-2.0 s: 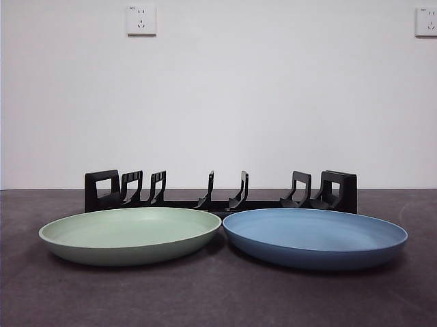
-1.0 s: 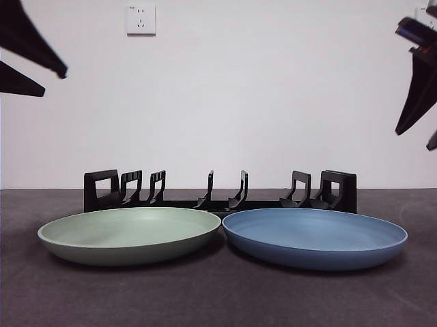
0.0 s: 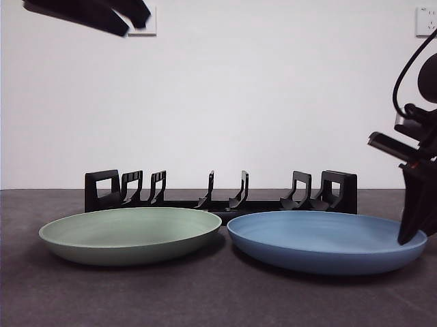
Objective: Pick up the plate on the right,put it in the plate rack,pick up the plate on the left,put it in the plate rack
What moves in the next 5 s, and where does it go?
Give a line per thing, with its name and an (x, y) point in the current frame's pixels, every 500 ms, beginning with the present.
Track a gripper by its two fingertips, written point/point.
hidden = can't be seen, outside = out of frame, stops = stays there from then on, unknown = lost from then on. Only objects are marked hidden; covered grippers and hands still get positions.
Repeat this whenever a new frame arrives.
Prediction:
blue plate: (326, 242) (296, 158) (244, 146) (241, 138) (238, 134) (228, 117) (199, 97) (160, 90) (146, 115) (142, 145) (147, 153)
left gripper: (126, 32)/(145, 22) (207, 137)/(210, 110) (228, 111)/(230, 84) (243, 100)/(244, 74) (222, 145)/(217, 116) (226, 124)/(221, 101) (215, 80)/(212, 71) (162, 54)/(167, 50) (147, 74)/(153, 71) (145, 106)/(154, 100) (143, 112)/(160, 95)
right gripper: (401, 243)/(412, 246) (377, 156)/(386, 161) (334, 145)/(343, 151) (331, 138)/(340, 145) (332, 137)/(341, 144) (328, 79)/(340, 90) (331, 0)/(348, 14) outside outside outside (349, 10)/(379, 20)

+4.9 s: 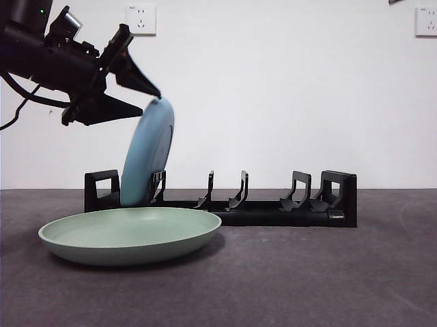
green plate: (130, 236) (130, 236) (130, 236) (130, 236) (139, 228) (170, 174) (206, 90) (219, 84) (243, 60) (254, 39) (239, 72)
left gripper: (143, 112)/(160, 95) outside outside outside outside (147, 55)/(164, 32) (167, 107)/(191, 79) (183, 99)/(191, 77) (232, 55)/(229, 45) (269, 1)/(269, 0) (247, 26)/(254, 23)
right gripper: (365, 0)/(390, 3) (284, 50)/(335, 88) (223, 178)/(262, 203) (212, 220)/(228, 230) (231, 212)/(238, 217) (266, 159)/(272, 164) (304, 79)/(312, 83) (314, 58)/(323, 63) (320, 45)/(329, 51) outside outside

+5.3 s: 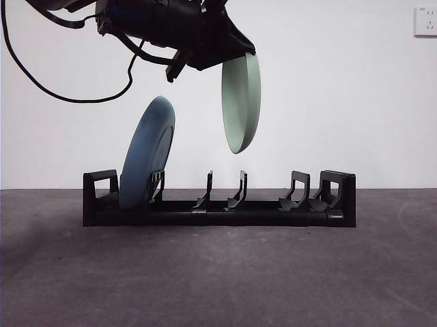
green plate: (241, 99) (231, 124) (230, 135) (225, 151) (238, 160) stops
left gripper: (249, 55)/(255, 51) (240, 86)/(247, 83) (239, 100)/(246, 98) (228, 119)/(236, 117) (225, 114)/(251, 102) (234, 104)/(267, 87) outside outside outside outside outside

